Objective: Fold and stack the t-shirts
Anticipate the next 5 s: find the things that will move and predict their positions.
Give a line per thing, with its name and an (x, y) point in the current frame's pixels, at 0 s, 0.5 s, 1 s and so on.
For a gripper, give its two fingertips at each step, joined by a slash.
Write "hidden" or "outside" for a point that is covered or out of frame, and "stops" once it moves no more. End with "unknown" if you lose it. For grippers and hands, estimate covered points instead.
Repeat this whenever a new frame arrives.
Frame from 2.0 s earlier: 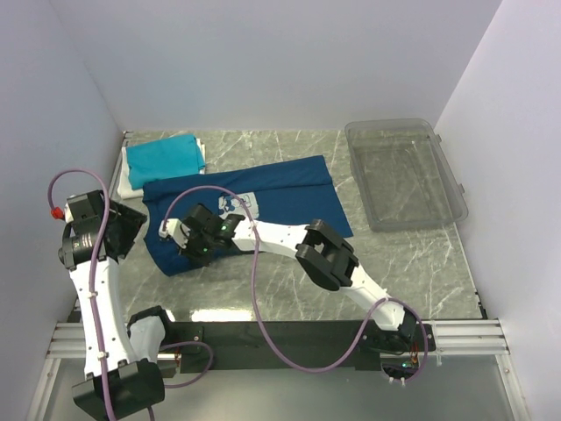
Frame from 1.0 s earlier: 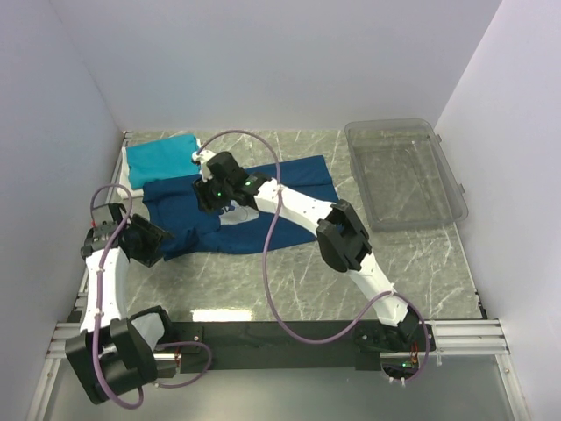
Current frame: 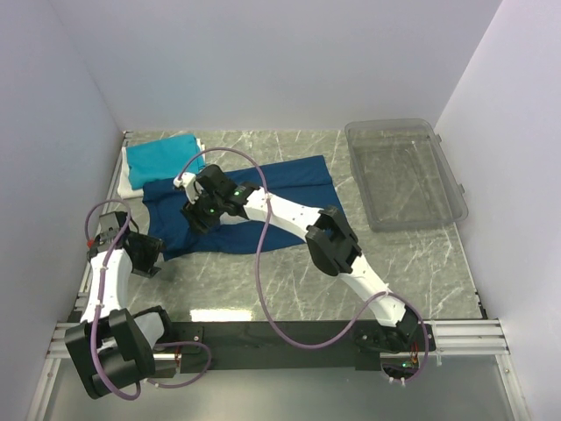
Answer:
robot's left gripper: (159, 267)/(165, 250) (161, 269)/(166, 254) (161, 264)/(166, 253) (163, 258)/(166, 253) (164, 251)/(164, 251) (168, 243)/(168, 243) (181, 242)/(181, 242) (181, 218)/(181, 218) (180, 210)/(180, 210) (181, 215)/(181, 215) (181, 216)/(181, 216)
robot's right gripper: (191, 233)/(199, 221) (198, 224)/(198, 224) (197, 223)/(197, 223) (197, 223)/(197, 223) (197, 225)/(199, 223) (223, 227)/(231, 212) (330, 233)/(339, 220) (335, 237)/(342, 224) (338, 231)/(339, 231) (345, 235)/(348, 226) (348, 236)/(350, 230)

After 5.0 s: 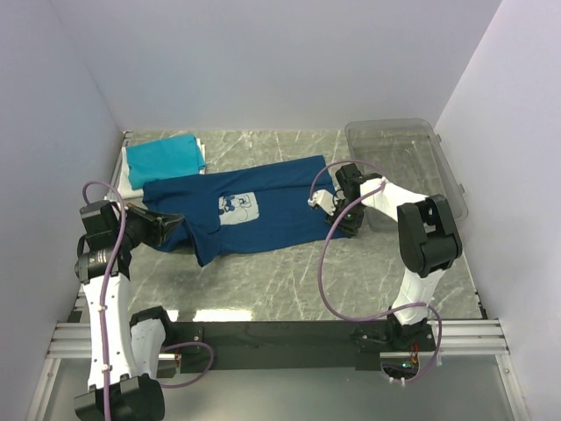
navy blue t-shirt with white print: (244, 209) (243, 209) (242, 210) (240, 212) (245, 216) (247, 221) (245, 228) (243, 228) (242, 225) stops
robot's left gripper: (181, 216)/(181, 216) (180, 220)/(180, 220) (178, 234)/(178, 234) (180, 253)/(180, 253) (180, 263)/(180, 263) (177, 256)/(177, 256) (184, 267)/(184, 267) (175, 250)/(175, 250) (163, 228)/(163, 228) (159, 209)/(159, 209) (157, 201)/(157, 201)
robot's right gripper: (348, 237)/(350, 229) (349, 220)/(349, 220) (350, 223)/(350, 223) (351, 222)/(351, 222) (354, 226)/(354, 226) (360, 228)/(360, 228) (356, 226)/(356, 226) (349, 213)/(349, 213) (347, 205)/(347, 205) (348, 212)/(348, 212) (349, 220)/(349, 220)

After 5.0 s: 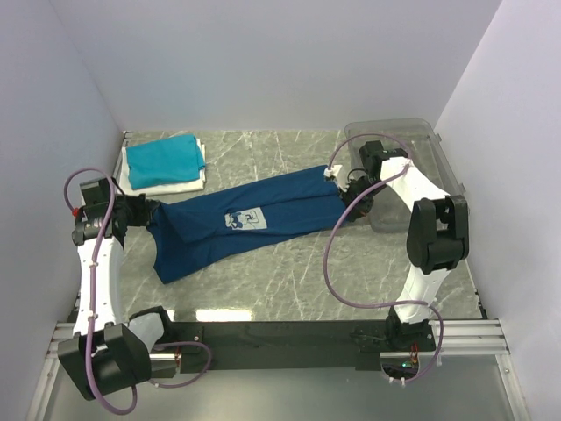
robot's left gripper: (157, 201)/(157, 201) (157, 198)/(157, 198) (157, 193)/(157, 193) (162, 211)/(162, 211) (172, 234)/(172, 234) (172, 234)/(172, 234) (172, 235)/(172, 235) (172, 235)/(172, 235) (168, 224)/(168, 224) (161, 212)/(161, 212) (155, 199)/(155, 199)
robot's right gripper: (349, 220)/(349, 220) (344, 207)/(344, 207) (343, 211)/(343, 211) (359, 245)/(359, 245) (358, 233)/(361, 224) (358, 260)/(357, 251) (354, 259)/(354, 250) (354, 251)/(354, 251) (347, 235)/(347, 235) (347, 216)/(347, 216) (346, 208)/(346, 208)

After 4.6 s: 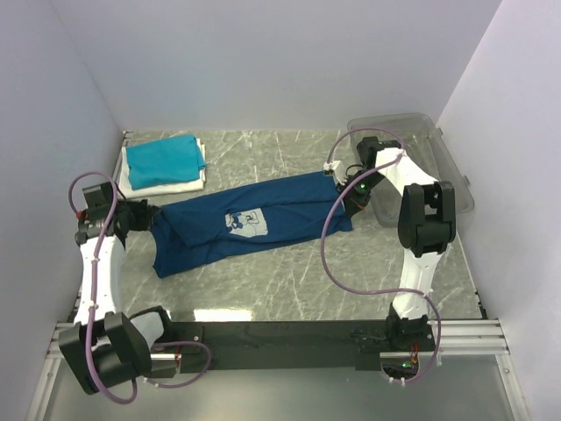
navy blue t-shirt with white print: (245, 222) (244, 221) (244, 219) (244, 217) (245, 216) (245, 216) (257, 224) (257, 224) (253, 231) (251, 234) (252, 229)
robot's left gripper: (159, 207)/(159, 207) (155, 199)/(155, 199) (154, 195)/(154, 195) (162, 178)/(162, 178) (172, 176)/(172, 176) (164, 189)/(164, 189) (182, 254)/(182, 254) (167, 241)/(167, 241) (185, 270)/(185, 270) (181, 240)/(181, 240) (180, 204)/(180, 204)
robot's right gripper: (347, 217)/(347, 217) (346, 208)/(346, 208) (345, 206)/(345, 206) (346, 205)/(346, 205) (347, 207)/(347, 207) (356, 229)/(356, 229) (365, 253)/(365, 253) (366, 250)/(366, 250) (366, 247)/(366, 247) (362, 235)/(362, 235) (359, 233)/(359, 233)

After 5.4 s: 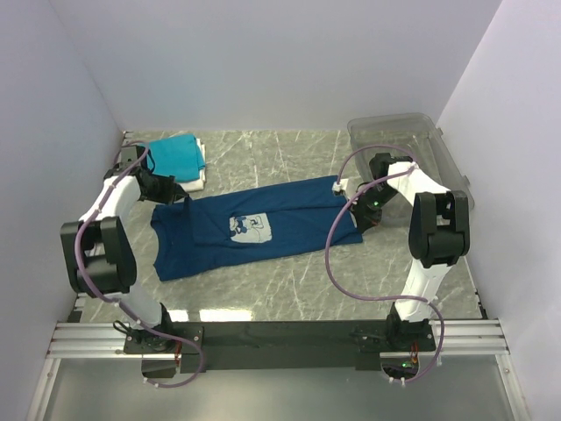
robot's left gripper: (186, 195)/(186, 195) (189, 195)/(189, 195) (188, 194)/(188, 194) (188, 195)/(188, 195) (188, 197)/(190, 190) (174, 186)/(182, 171) (155, 249)/(159, 229) (143, 253)/(147, 232) (143, 254)/(148, 234) (144, 254)/(148, 234) (150, 254)/(154, 235)
robot's right gripper: (359, 232)/(359, 232) (358, 230)/(358, 230) (355, 215)/(355, 215) (353, 222)/(353, 222) (351, 220)/(353, 216) (332, 214)/(334, 209) (223, 236)/(223, 224) (202, 248)/(205, 236) (204, 247)/(207, 238) (209, 235)/(209, 235) (225, 204)/(227, 201)

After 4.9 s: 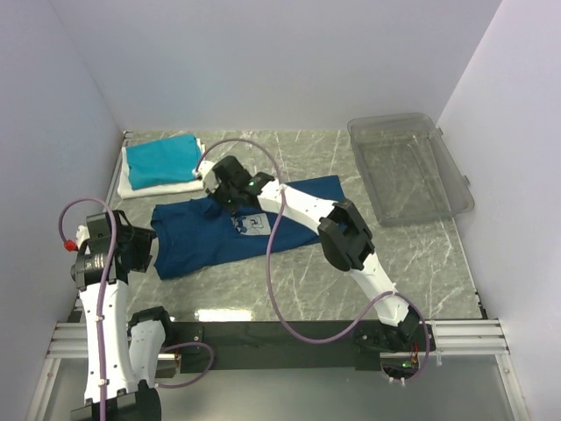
navy blue t-shirt with white print: (251, 226) (251, 226) (251, 226) (251, 226) (251, 226) (252, 225) (252, 225) (252, 225) (253, 226) (256, 229) (260, 233)
robot's left gripper: (150, 255)/(154, 235) (158, 255)/(163, 236) (170, 266)/(174, 249) (180, 274)/(181, 259) (179, 267)/(180, 261) (178, 262)/(178, 261) (178, 262)/(178, 262) (175, 258)/(175, 258) stops
robot's right gripper: (223, 207)/(224, 207) (235, 204)/(244, 192) (309, 218)/(313, 205) (349, 234)/(356, 226) (354, 233)/(362, 227) (353, 234)/(361, 229) (355, 231)/(357, 230) (355, 236)/(359, 232) (353, 233)/(356, 231) (361, 242)/(361, 242) (367, 272)/(370, 269)

